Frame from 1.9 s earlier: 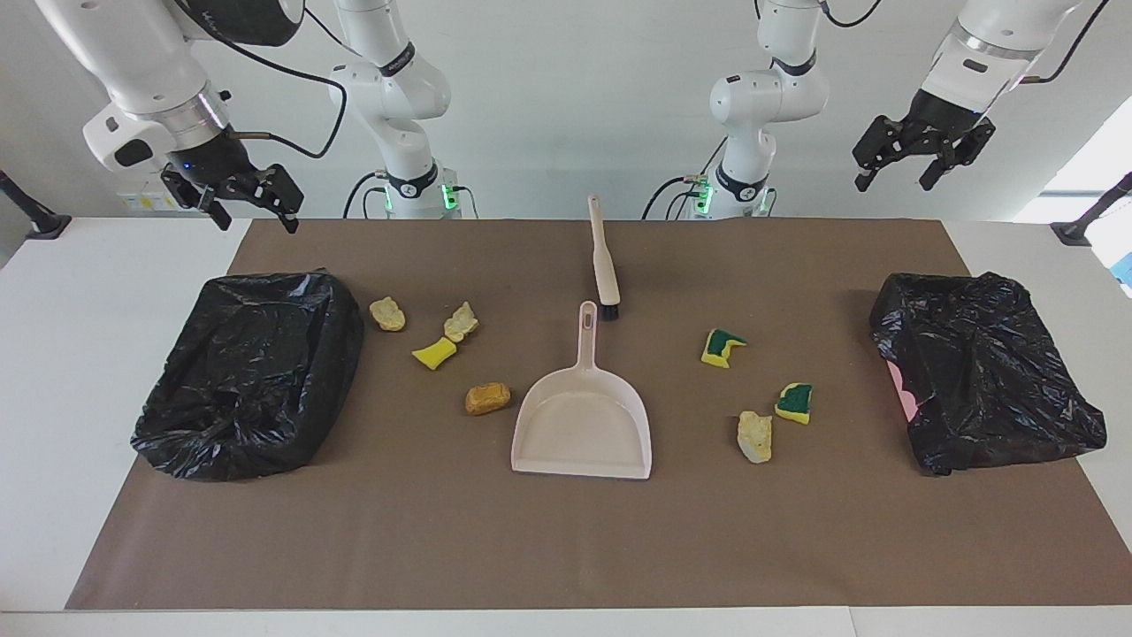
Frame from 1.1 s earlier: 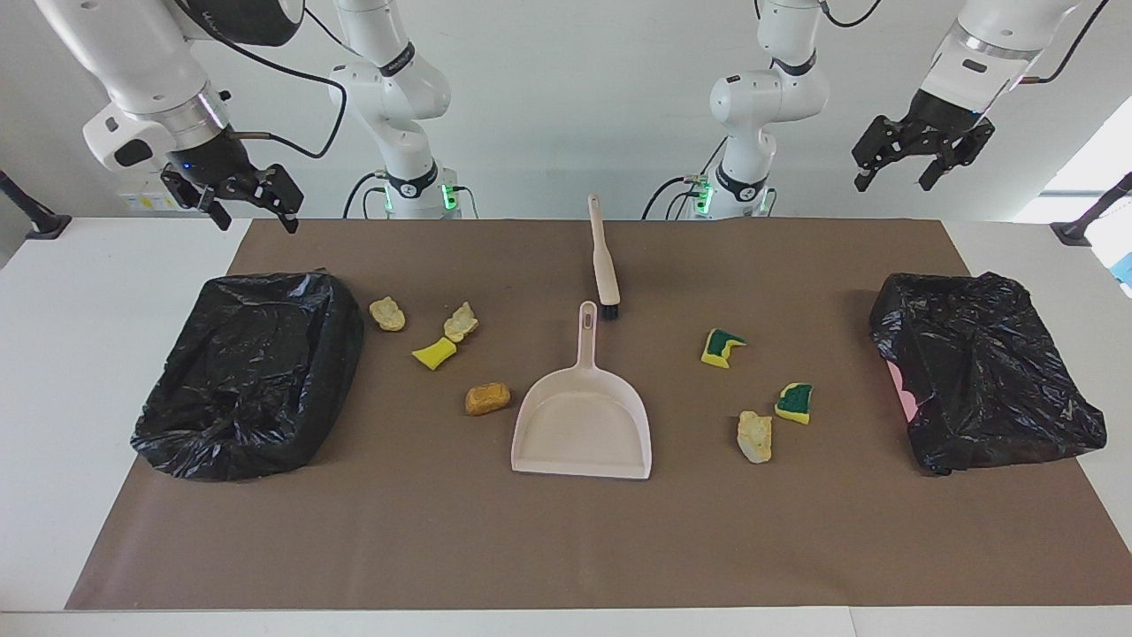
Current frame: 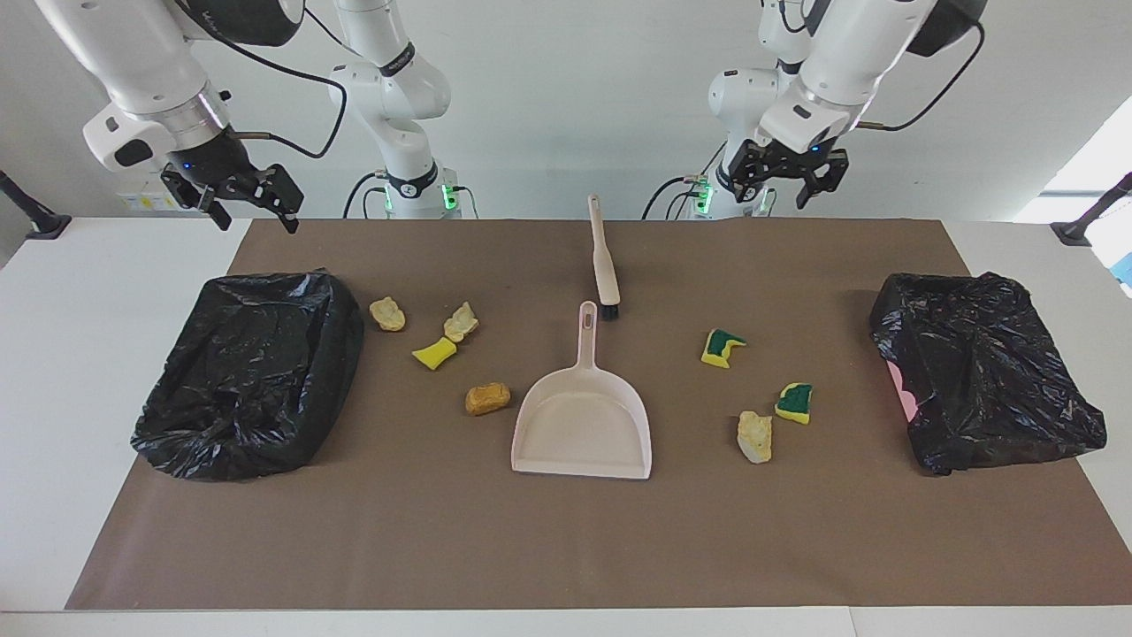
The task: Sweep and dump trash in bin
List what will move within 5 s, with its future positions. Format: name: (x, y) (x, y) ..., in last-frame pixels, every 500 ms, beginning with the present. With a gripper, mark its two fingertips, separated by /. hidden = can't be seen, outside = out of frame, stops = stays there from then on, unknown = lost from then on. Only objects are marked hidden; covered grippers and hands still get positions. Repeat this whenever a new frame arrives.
beige hand brush: (603, 262) (603, 262) (603, 262) (603, 262) (603, 262) (610, 263) (664, 272) (745, 299) (810, 338) (830, 374) (795, 369)
green and yellow sponge piece: (794, 403) (794, 403) (794, 403) (794, 403) (794, 403) (794, 403) (794, 403) (794, 403) (794, 403) (794, 403) (766, 395)
robot's left gripper: (737, 200)/(793, 205) (637, 213)/(686, 214) (590, 225)/(633, 226) (579, 228)/(620, 230) (586, 231)/(611, 232) (595, 233)/(606, 233) (651, 233)/(663, 234) (735, 255)/(748, 255) (802, 292)/(816, 292) (815, 331)/(828, 331) (795, 329)/(808, 330)
robot's right gripper: (229, 225)/(291, 229) (229, 225)/(291, 229) (240, 229)/(303, 231) (326, 290)/(388, 289) (410, 343)/(468, 343) (468, 350)/(523, 350) (530, 352)/(581, 356) (569, 347)/(618, 351) (575, 348)/(610, 351) (580, 352)/(596, 353) (583, 341)/(599, 339)

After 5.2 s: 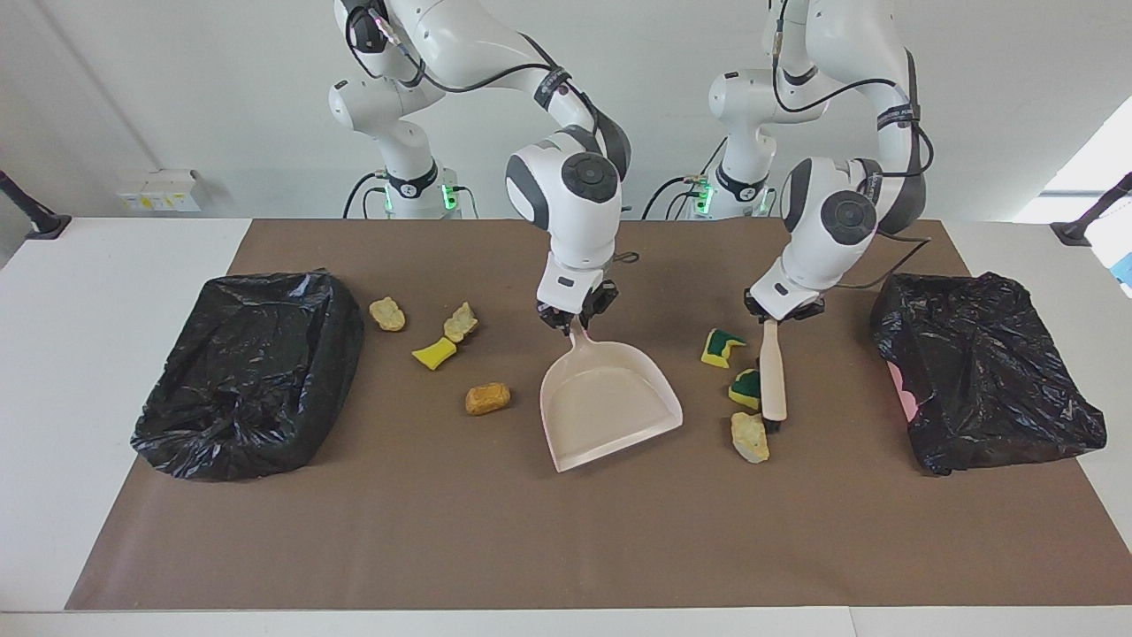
pale pink dustpan: (603, 393) (597, 370) (588, 361) (580, 356) (580, 356) (581, 356) (583, 356) (585, 350) stops
beige hand brush: (771, 363) (768, 370) (782, 398) (761, 400) (698, 363) (659, 339) (721, 320) (734, 282) (700, 296) (644, 303) (624, 304)
green and yellow sponge piece: (722, 349) (716, 347) (716, 347) (714, 344) (708, 338) (704, 333) (704, 333) (704, 333) (685, 336) (622, 333) (599, 332)
green and yellow sponge piece: (748, 389) (720, 386) (720, 386) (712, 377) (678, 351) (634, 331) (642, 336) (642, 334) (640, 331) (597, 325) (575, 325)
large pale yellow foam chunk: (750, 437) (735, 439) (743, 440) (723, 423) (663, 381) (598, 356) (604, 357) (608, 352) (610, 342) (592, 346) (581, 353)
robot's left gripper: (765, 322)/(778, 323) (760, 327)/(774, 329) (795, 371)/(809, 374) (771, 360)/(785, 364) (703, 320)/(715, 323) (643, 303)/(654, 307) (701, 283)/(713, 283) (714, 246)/(725, 243) (685, 265)/(696, 263) (624, 267)/(635, 268) (609, 271)/(621, 272)
robot's right gripper: (567, 333)/(582, 328) (537, 335)/(546, 324) (519, 336)/(524, 323) (520, 334)/(525, 320) (520, 334)/(525, 321) (521, 336)/(525, 323) stops

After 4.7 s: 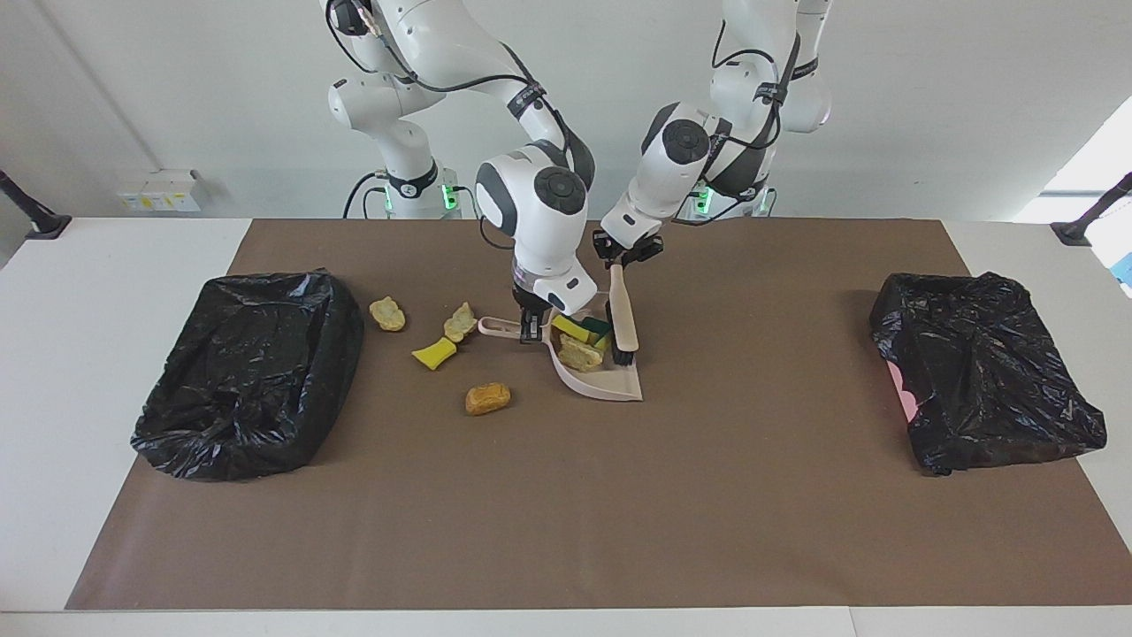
pale pink dustpan: (587, 343) (576, 348) (541, 345) (471, 343) (368, 340) (273, 331) (210, 324) (176, 322) (160, 310) (144, 295) (157, 296)
beige hand brush: (619, 303) (629, 305) (640, 290) (627, 277) (602, 271) (599, 273) stops
green and yellow sponge piece: (596, 333) (599, 331) (571, 328) (509, 327) (414, 324) (322, 317) (262, 312) (238, 314) (264, 316) (285, 317) (287, 317)
green and yellow sponge piece: (573, 327) (574, 324) (542, 320) (474, 317) (375, 312) (283, 302) (222, 295) (198, 297) (232, 309) (256, 315) (257, 315)
large pale yellow foam chunk: (580, 354) (580, 352) (546, 348) (477, 347) (375, 344) (281, 333) (219, 325) (198, 328) (228, 345) (240, 379) (237, 395)
robot's left gripper: (607, 267)/(619, 268) (612, 272)/(623, 272) (629, 261)/(641, 260) (604, 233)/(615, 233) (591, 239)/(602, 239) (582, 242)/(593, 241) (584, 245)/(595, 245) (577, 248)/(604, 246) (605, 278)/(645, 269) (680, 310)/(719, 298) (760, 318)/(802, 310)
robot's right gripper: (525, 342)/(525, 329) (517, 345)/(517, 331) (486, 341)/(487, 327) (397, 340)/(400, 325) (288, 333)/(294, 318) (187, 315)/(195, 299) (118, 299)/(128, 284) (74, 297)/(84, 281) (62, 279)/(71, 262) (47, 262)/(57, 246) (51, 252)/(62, 237)

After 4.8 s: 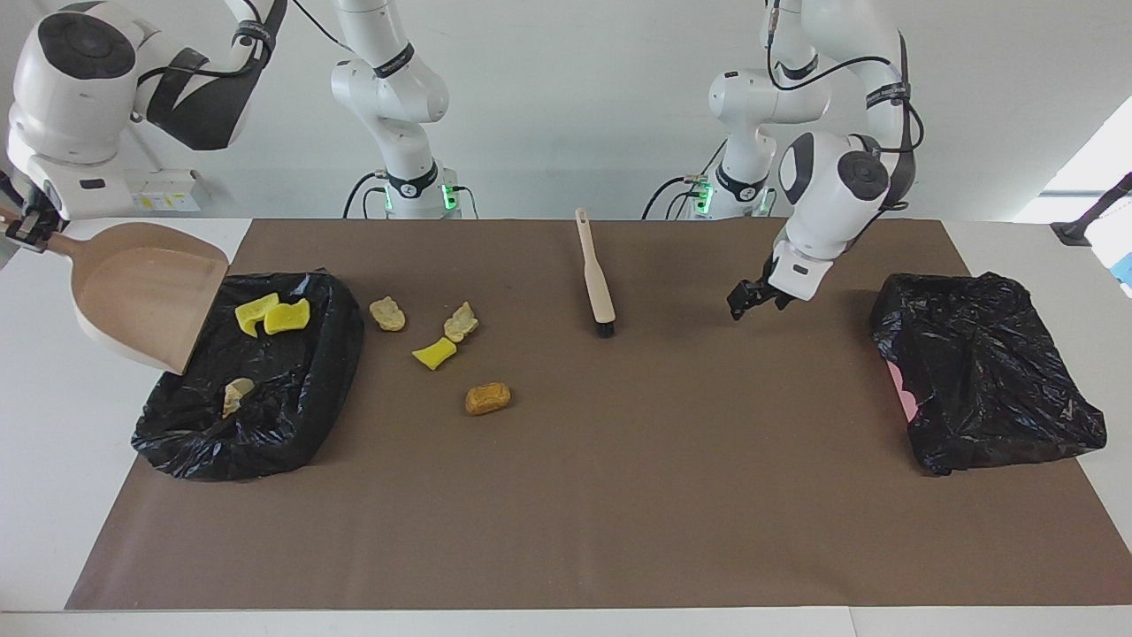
pale pink dustpan: (134, 288) (201, 310) (303, 344) (389, 370) (468, 390) (535, 404) (571, 422) stops
robot's left gripper: (734, 318)/(774, 308) (808, 300)/(855, 295) (838, 265)/(891, 261) (859, 233)/(918, 231) (864, 217)/(924, 215) (871, 211)/(933, 208) stops
robot's right gripper: (34, 247)/(46, 232) (101, 272)/(114, 257) (225, 295)/(241, 283) (342, 315)/(358, 306) (433, 321)/(451, 316) (522, 332)/(539, 330) (565, 359)/(581, 359) (550, 342)/(599, 343) (545, 276)/(595, 273) (552, 242)/(597, 235) (556, 227)/(599, 219)

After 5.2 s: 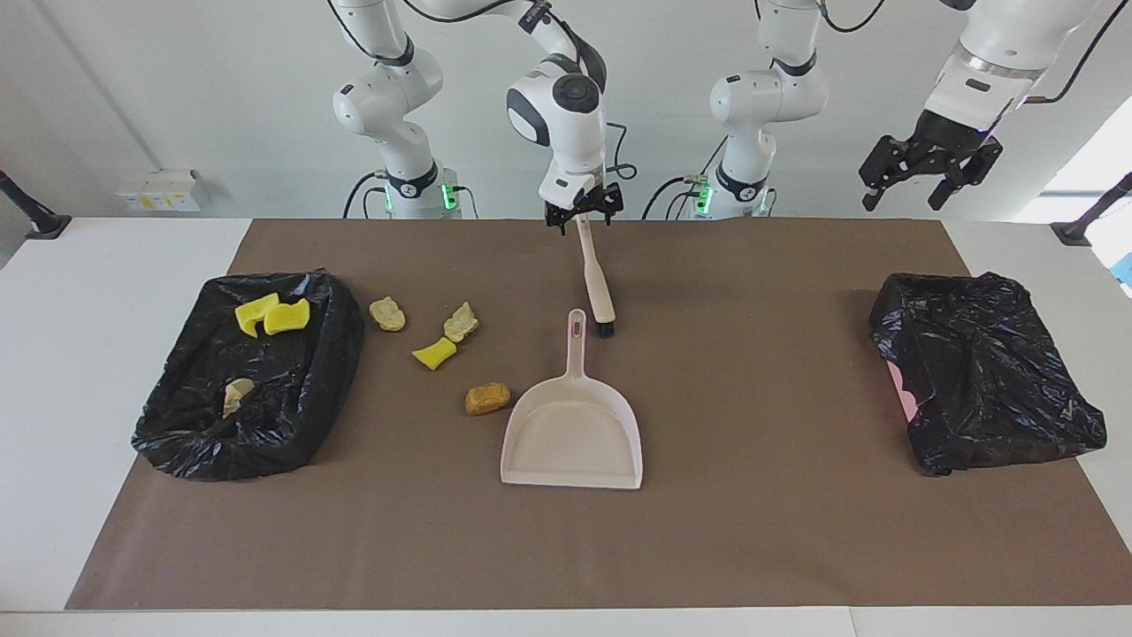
beige hand brush: (594, 278) (594, 278) (594, 278) (594, 278) (596, 278) (583, 273) (512, 273) (454, 287) (454, 300) (427, 312) (413, 312)
robot's left gripper: (872, 206)/(934, 205) (871, 206)/(932, 205) (852, 207)/(915, 207) (823, 235)/(887, 238) (789, 255)/(852, 262) (784, 259)/(847, 266) (690, 296)/(749, 303) (611, 323)/(665, 326) (538, 332)/(587, 329) (522, 332)/(569, 329) (501, 340)/(546, 333)
robot's right gripper: (564, 232)/(606, 223) (574, 242)/(599, 236) (578, 242)/(597, 238) (579, 244)/(597, 241) (580, 245)/(591, 243) (573, 243)/(584, 241) (508, 225)/(521, 226) (451, 244)/(464, 246) (448, 256)/(462, 256) (420, 268)/(434, 267) (405, 269)/(418, 268)

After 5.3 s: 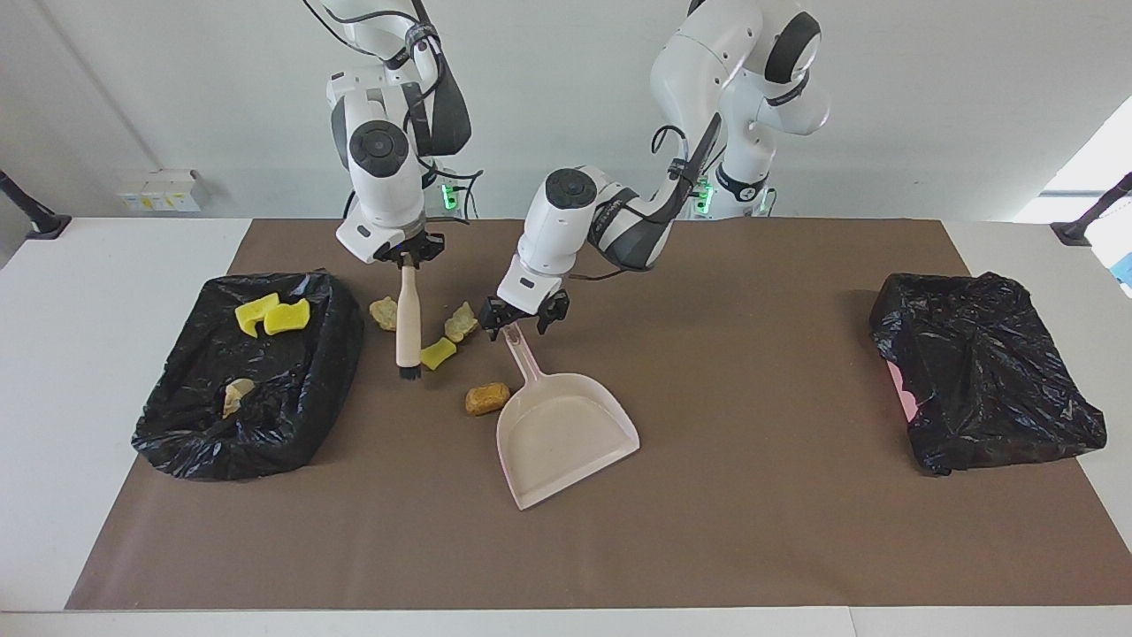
pale pink dustpan: (557, 425) (561, 430) (584, 434) (635, 408) (656, 362) (642, 335) (624, 334) (612, 340) stops
beige hand brush: (409, 310) (409, 309) (409, 296) (395, 270) (387, 259) (398, 277) (439, 307) (501, 329) (556, 329) (509, 332) (462, 361)
rounded pale yellow foam chunk: (387, 313) (387, 313) (387, 313) (387, 313) (386, 314) (391, 329) (433, 357) (502, 385) (573, 400) stops
jagged pale yellow foam chunk: (460, 322) (460, 322) (460, 322) (460, 322) (460, 322) (460, 322) (479, 328) (522, 337) (589, 343) stops
yellow sponge piece: (433, 354) (433, 354) (433, 354) (433, 354) (433, 354) (433, 354) (462, 360) (518, 371) (581, 377) stops
orange-brown chunk: (488, 398) (488, 398) (488, 398) (488, 398) (488, 398) (488, 398) (490, 403) (495, 412) (506, 418) stops
robot's left gripper: (493, 338)/(537, 332) (512, 345)/(528, 343) (570, 345)/(588, 346) (665, 326)/(682, 334) (741, 298)/(751, 313) (721, 292)/(727, 307) (696, 295)/(703, 309) (684, 295)/(692, 309) stops
robot's right gripper: (402, 266)/(416, 266) (403, 265)/(417, 265) (409, 254)/(422, 255) (414, 224)/(426, 229) (403, 209)/(413, 214) (415, 243)/(425, 247) (450, 266)/(461, 270) (505, 293)/(517, 296) (564, 283)/(576, 283) (502, 285)/(515, 284) (430, 324)/(444, 322)

